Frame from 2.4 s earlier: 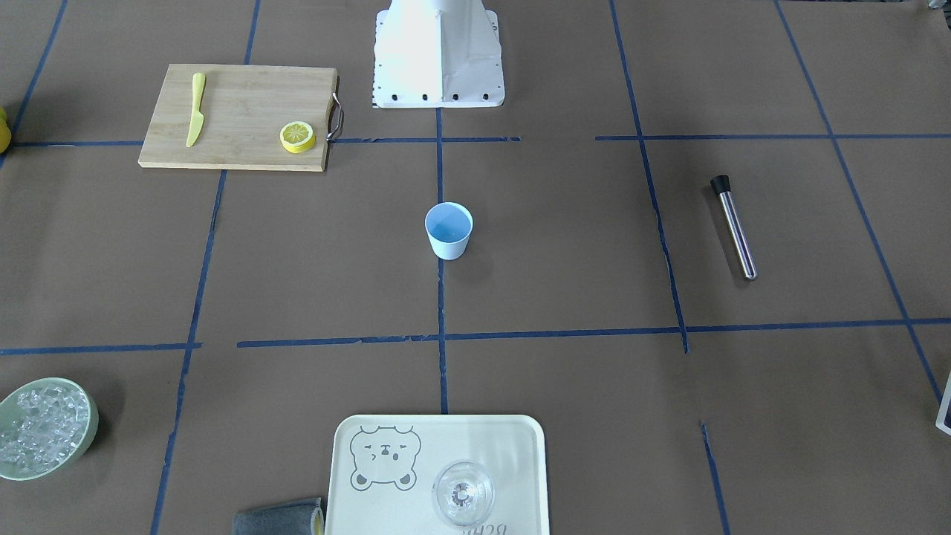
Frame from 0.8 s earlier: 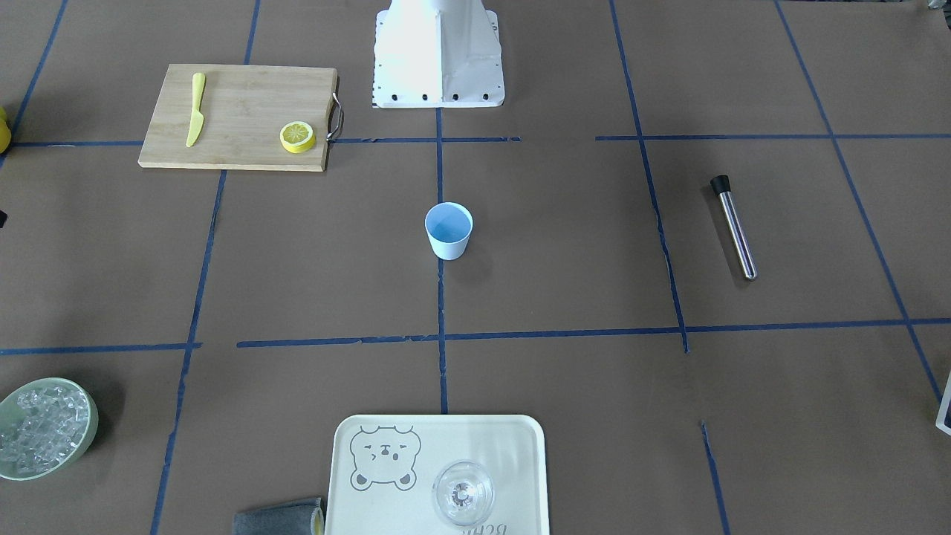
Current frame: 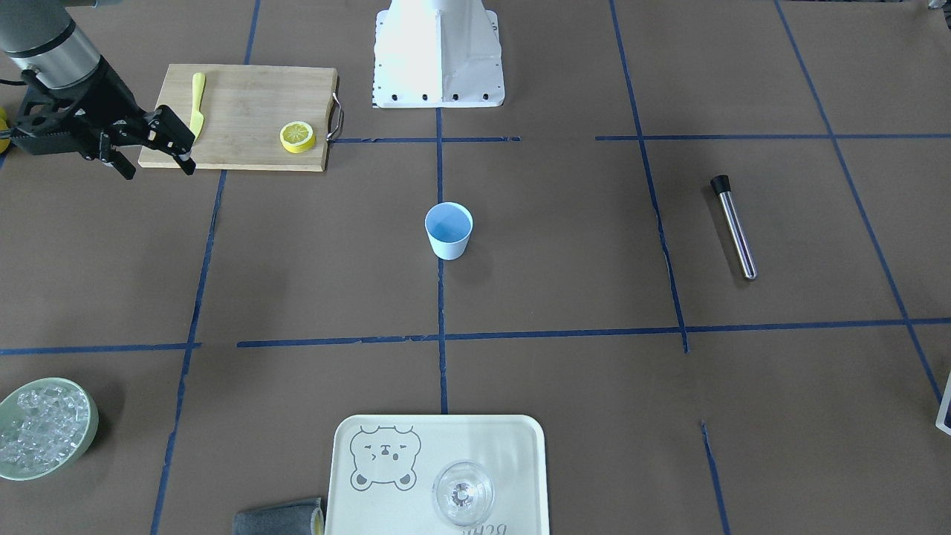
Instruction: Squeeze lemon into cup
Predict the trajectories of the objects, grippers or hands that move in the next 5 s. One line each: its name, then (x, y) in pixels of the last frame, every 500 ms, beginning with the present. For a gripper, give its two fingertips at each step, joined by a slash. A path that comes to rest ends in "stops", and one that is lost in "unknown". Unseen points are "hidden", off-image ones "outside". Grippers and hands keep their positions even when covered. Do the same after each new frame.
robot's right gripper: (192, 172)/(136, 176) (266, 145)/(214, 146) (324, 143)/(276, 143) (324, 141)/(277, 140) (315, 138)/(268, 137) (318, 138)/(272, 137) stops

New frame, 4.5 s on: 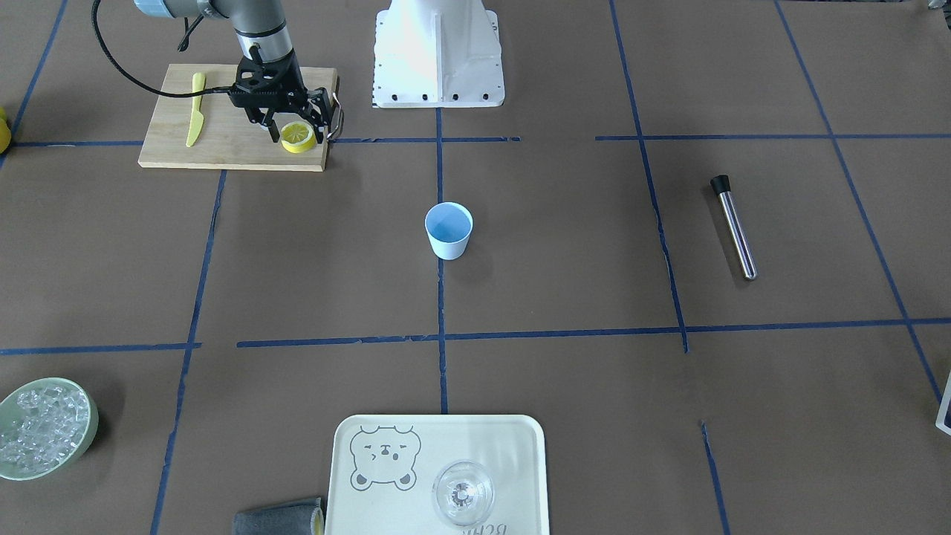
lemon slice: (297, 134) (297, 134) (297, 134) (298, 133) (298, 131) (297, 127) (292, 116) (315, 119) (359, 131) (411, 164) (455, 196)
robot's right gripper: (319, 143)/(278, 142) (315, 143)/(274, 142) (318, 143)/(277, 142) (318, 143)/(280, 142) (315, 144)/(285, 144) (314, 141)/(286, 141) (307, 126)/(278, 125) (324, 119)/(293, 117) (393, 152)/(359, 149) (459, 195)/(424, 191) (474, 210)/(439, 205)

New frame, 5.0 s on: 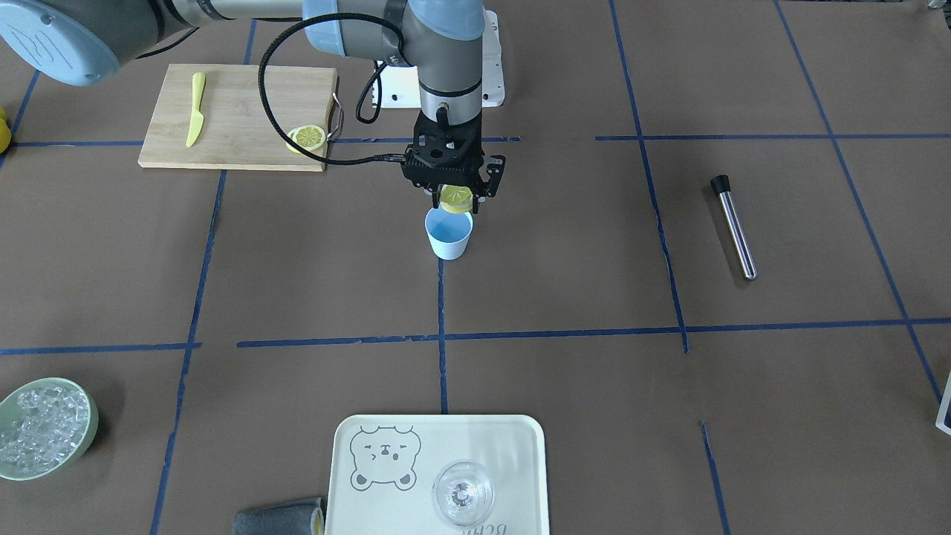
lemon slice: (456, 198) (453, 214) (450, 230) (449, 238) stops
robot's left gripper: outside outside outside outside/(950, 220) (917, 224)/(862, 220) (878, 198)/(821, 197) (817, 217)/(765, 215) (781, 234)/(734, 232) (767, 238)/(721, 237) (759, 238)/(713, 236) (754, 238)/(715, 236)
robot's right gripper: (473, 210)/(438, 206) (466, 218)/(431, 213) (473, 216)/(422, 208) (455, 211)/(399, 202) (353, 215)/(290, 212) (218, 245)/(151, 251) (50, 235)/outside (10, 225)/outside stops

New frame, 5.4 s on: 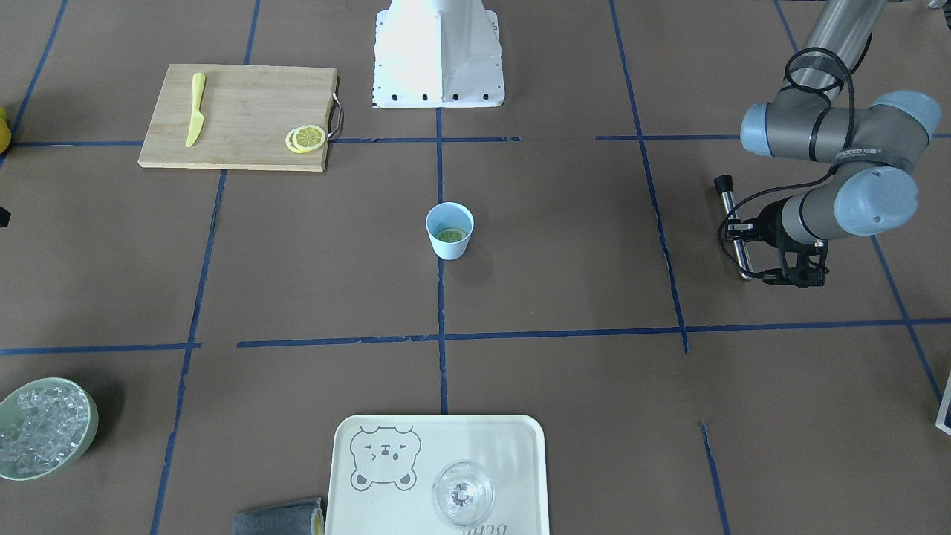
steel muddler with black tip: (734, 227) (735, 248) (737, 269) (668, 247) (579, 213) (535, 204) (502, 200) (470, 196) (465, 203) (461, 210) (458, 212)
robot's left gripper: (739, 237)/(725, 237) (749, 244)/(733, 243) (757, 276)/(735, 272) (692, 277)/(668, 272) (586, 230)/(564, 222) (516, 197)/(494, 189) (489, 210)/(470, 203) (475, 207)/(457, 200) (464, 203)/(446, 196) (463, 217)/(445, 211) (464, 225)/(447, 219)

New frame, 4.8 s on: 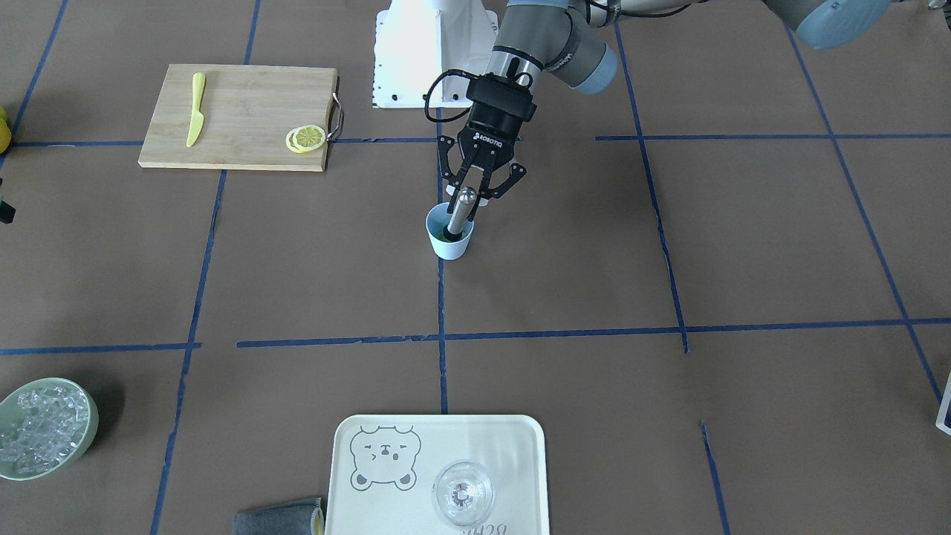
steel muddler with black tip: (459, 214) (456, 210) (453, 206) (479, 202) (535, 198) (592, 194) (644, 194) (694, 196) (696, 208) (699, 221) (701, 233)
robot's left gripper: (464, 223)/(447, 217) (463, 224)/(446, 218) (457, 214)/(439, 206) (473, 206)/(454, 196) (551, 217)/(532, 209) (620, 201)/(602, 196) (677, 187)/(660, 187) (712, 215)/(696, 217) (729, 229)/(712, 230) (716, 233)/(700, 234) (710, 246)/(695, 247)
robot's right gripper: (11, 218)/outside (11, 218)/outside (10, 218)/outside (8, 219)/outside (6, 218)/outside outside outside stops

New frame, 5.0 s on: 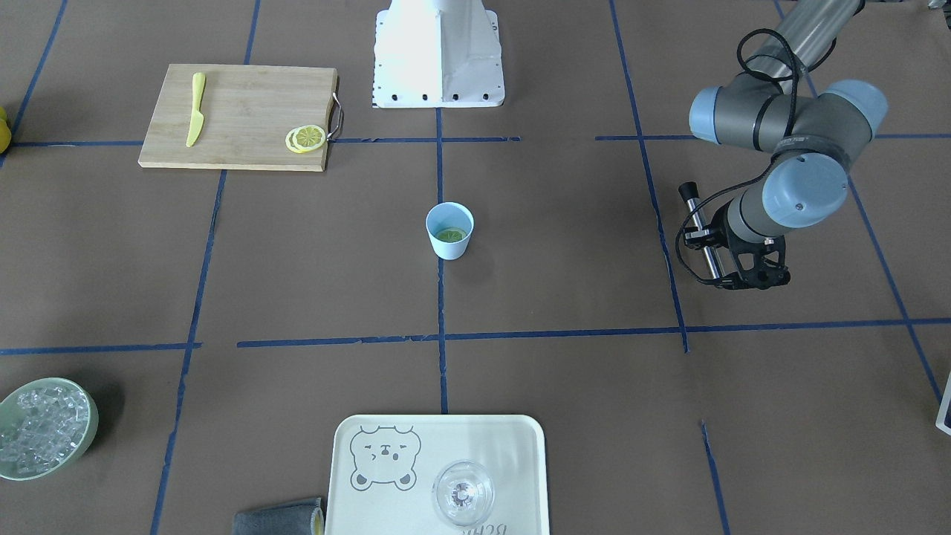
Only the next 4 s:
robot's left gripper: (710, 246)/(694, 248) (726, 243)/(679, 247) (760, 249)/(704, 249) (880, 258)/(812, 249) outside/(946, 235) outside outside outside outside

